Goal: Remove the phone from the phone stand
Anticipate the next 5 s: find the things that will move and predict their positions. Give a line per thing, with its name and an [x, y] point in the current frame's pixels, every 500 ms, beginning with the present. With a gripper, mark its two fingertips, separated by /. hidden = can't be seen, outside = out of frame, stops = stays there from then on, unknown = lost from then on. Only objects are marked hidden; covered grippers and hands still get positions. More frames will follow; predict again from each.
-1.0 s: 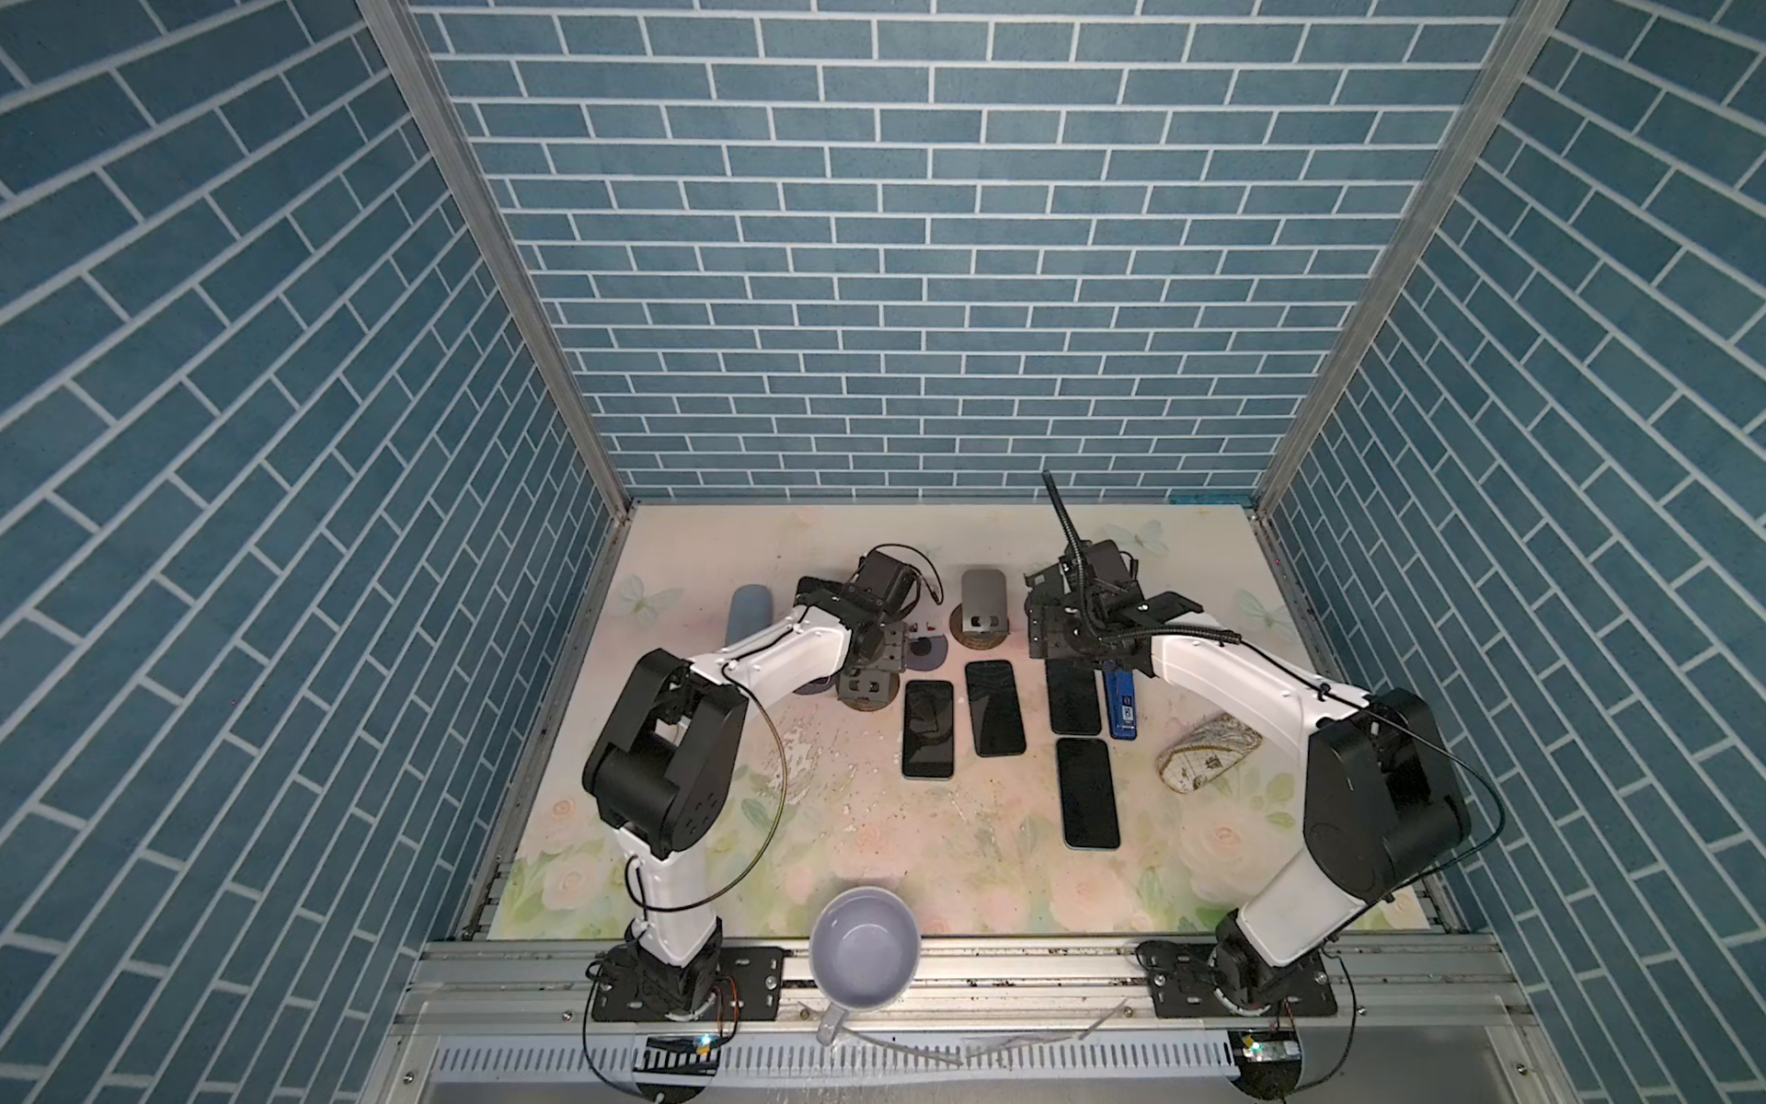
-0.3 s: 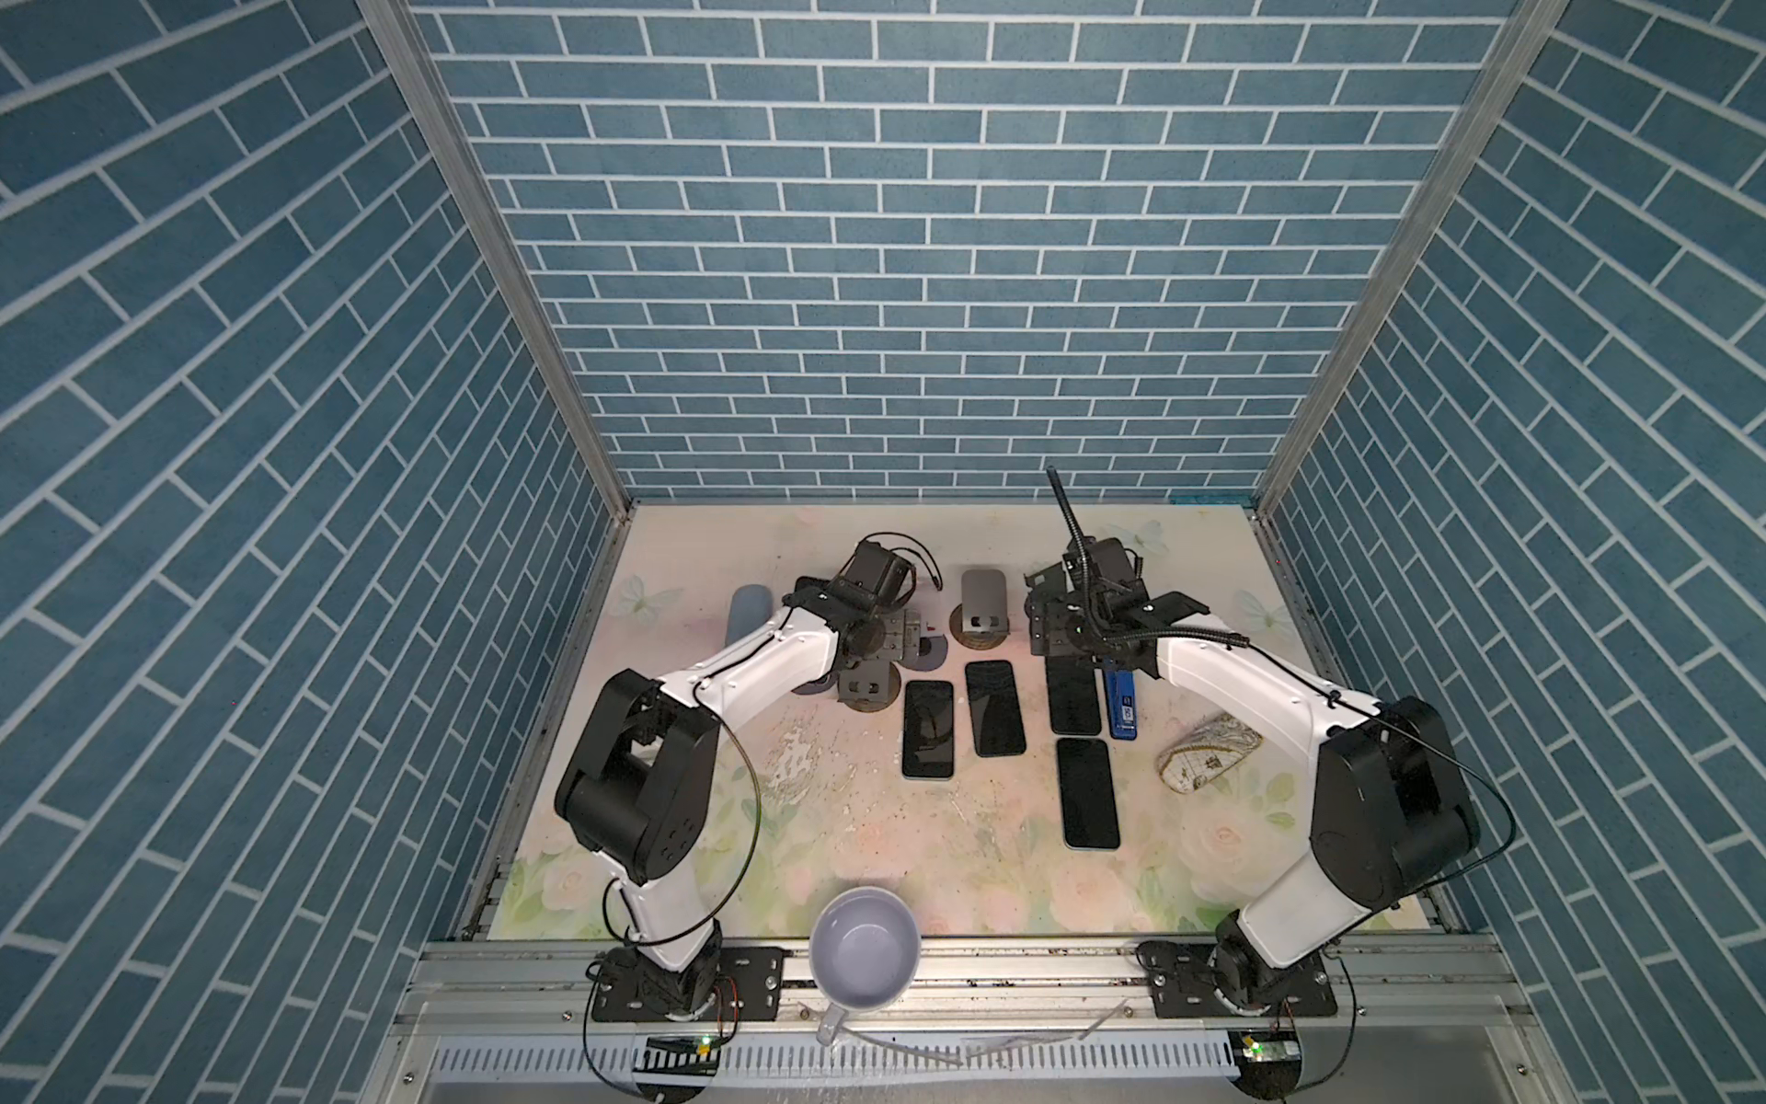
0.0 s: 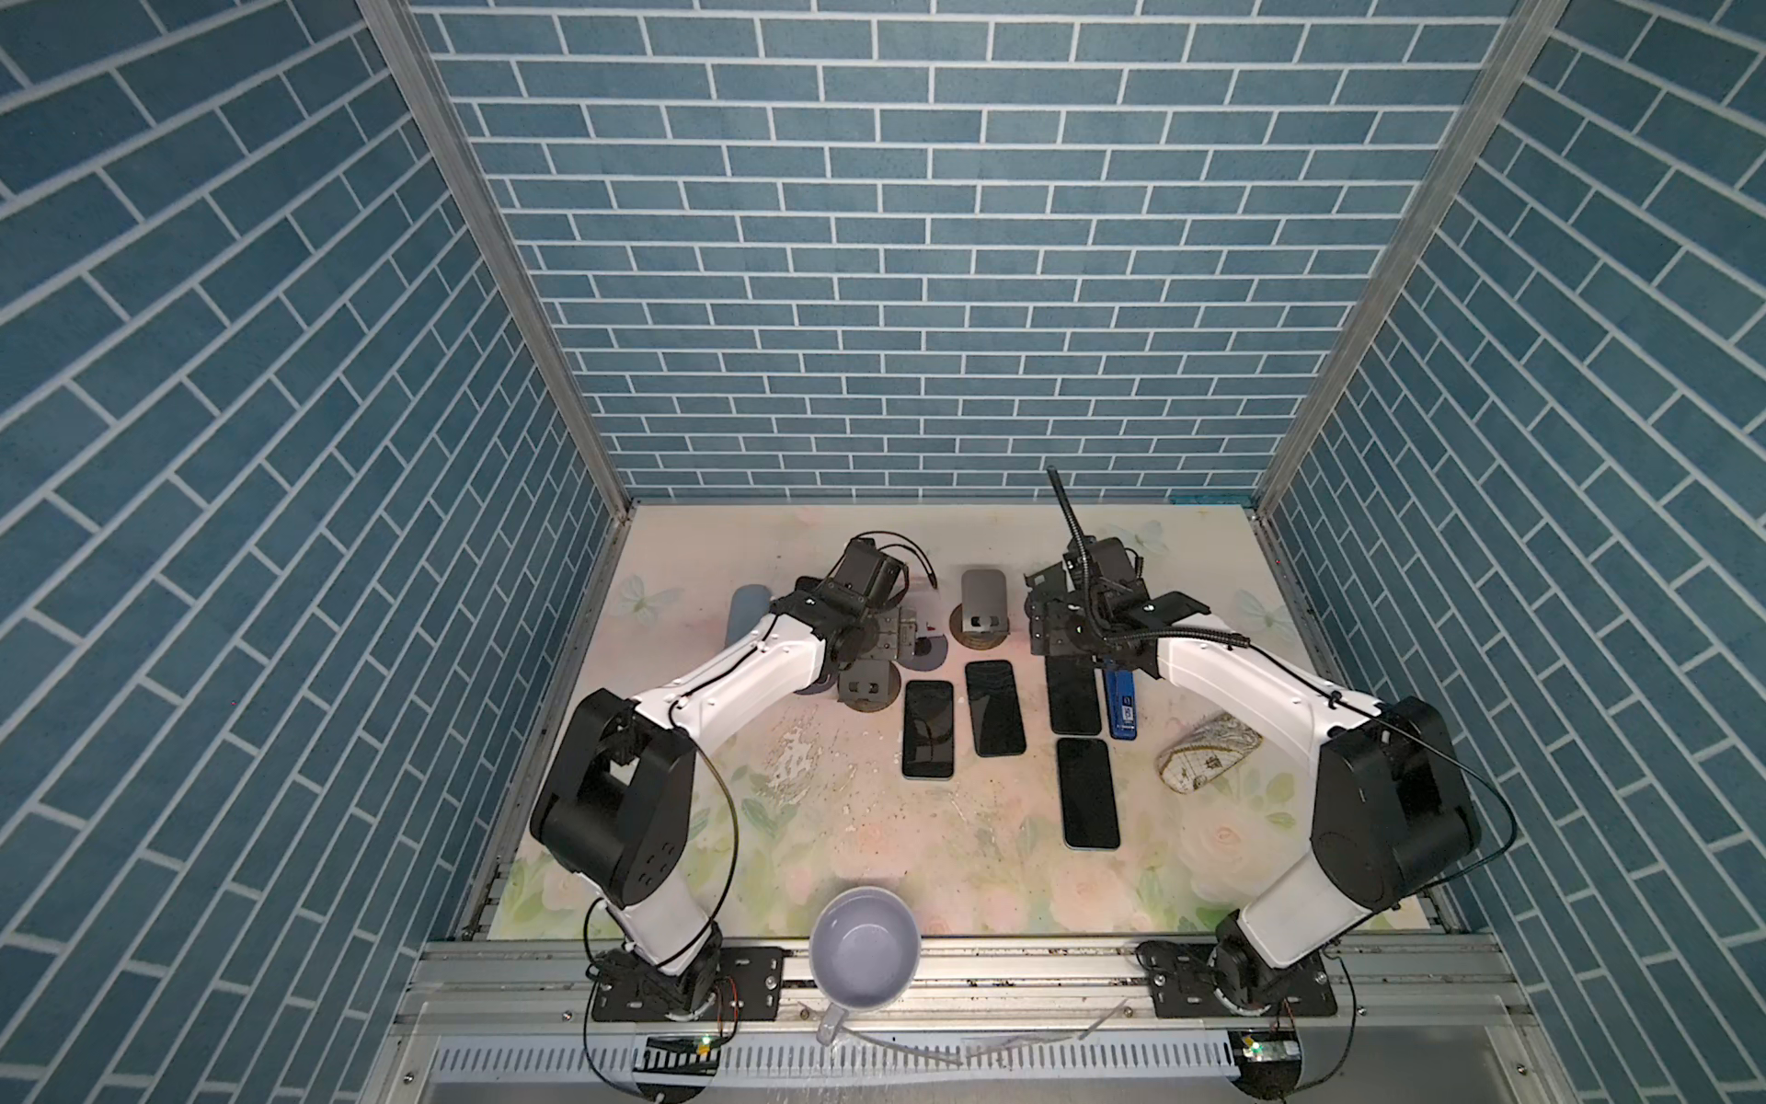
black smartphone: [811, 629] [811, 629] [811, 629] [811, 629] [811, 630] [812, 635] [832, 649] [850, 677] [838, 739] [834, 779] [844, 788]
robot's left gripper: [840, 628]/[903, 631] [812, 620]/[879, 622] [781, 618]/[846, 615] [783, 622]/[844, 623] [788, 620]/[835, 621] [780, 623]/[829, 623] [777, 607]/[828, 601] [825, 659]/[878, 655] [808, 734]/[861, 725] [808, 778]/[860, 770] [822, 781]/[873, 776]

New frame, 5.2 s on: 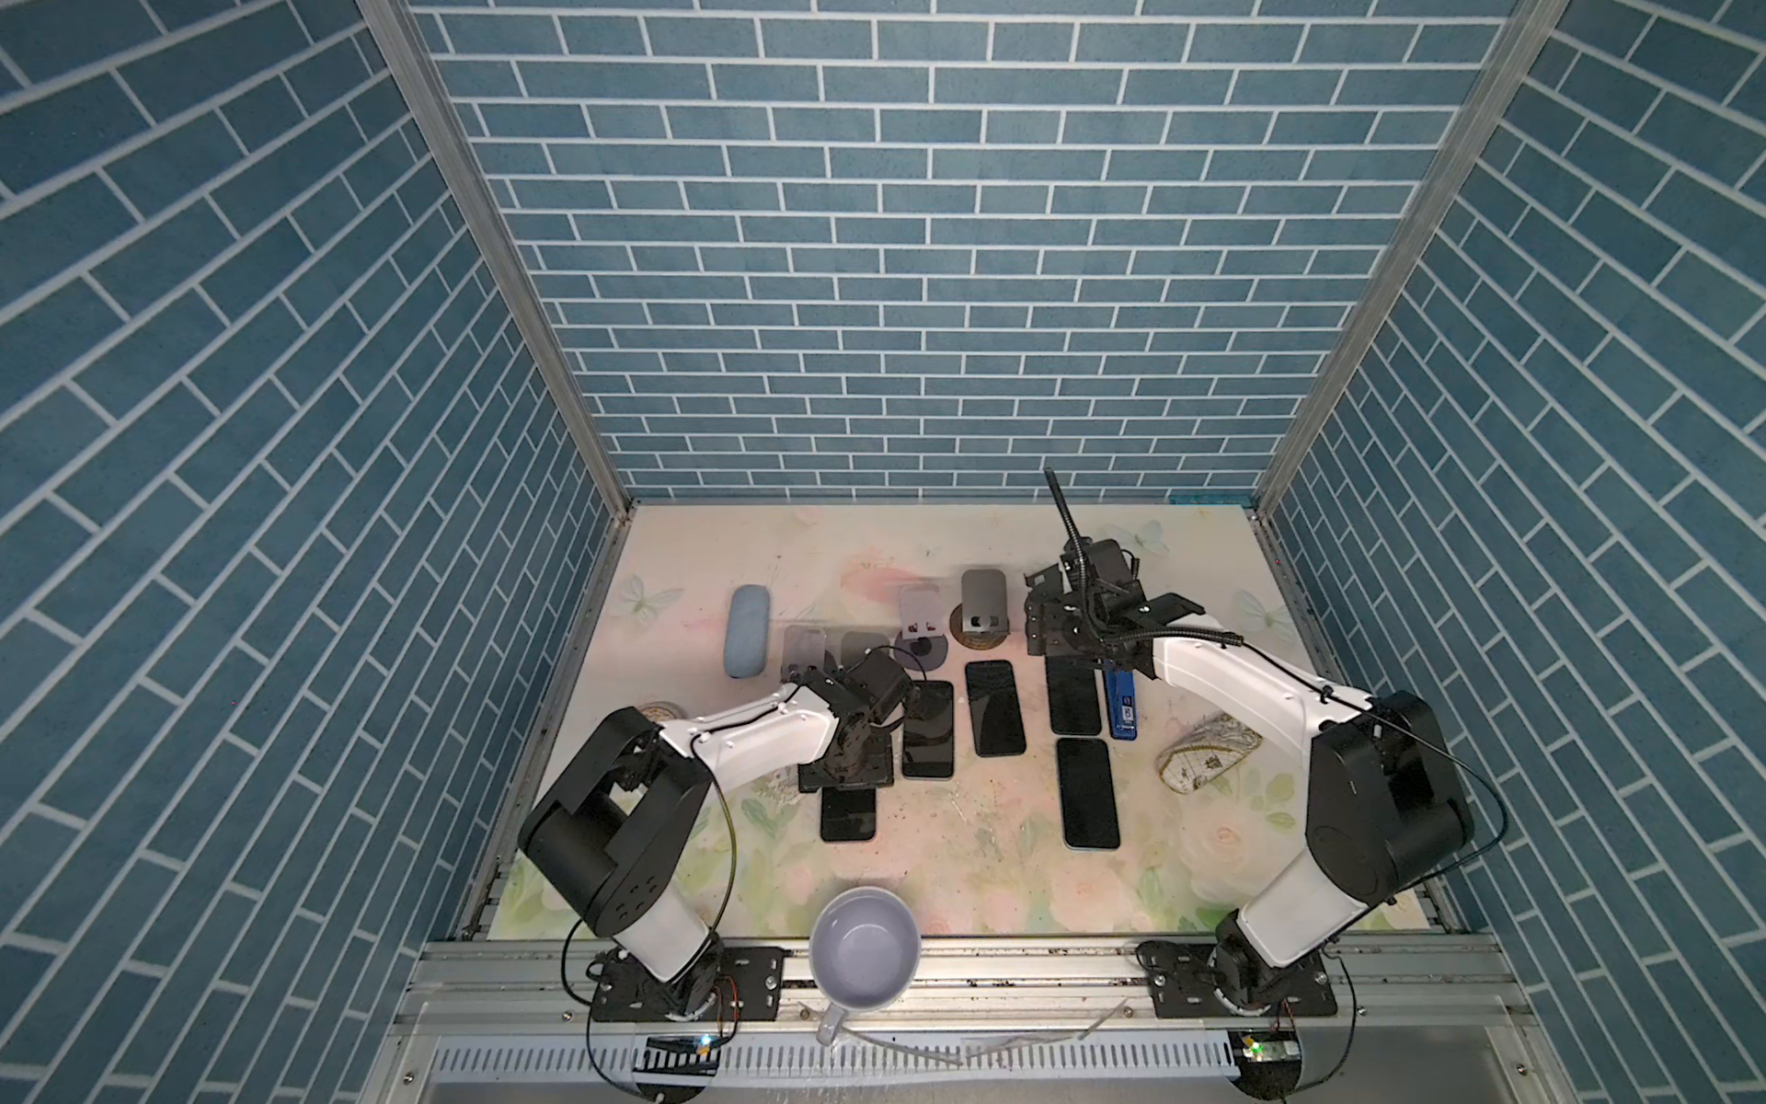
robot's left gripper: [826, 780]/[877, 776] [832, 781]/[883, 778] [833, 780]/[883, 777] [832, 779]/[889, 775] [834, 772]/[893, 770] [828, 755]/[889, 754] [803, 700]/[876, 703] [718, 657]/[795, 651] [662, 660]/[735, 644] [650, 647]/[722, 630] [658, 658]/[727, 646]
robot's right gripper: [1027, 628]/[1083, 628] [1029, 636]/[1085, 635] [1029, 636]/[1085, 635] [1031, 637]/[1087, 635] [1031, 638]/[1087, 636] [1031, 638]/[1087, 636] [1059, 625]/[1120, 621] [1178, 601]/[1247, 611] [1189, 636]/[1259, 648] [1177, 657]/[1243, 669] [1177, 650]/[1243, 661]

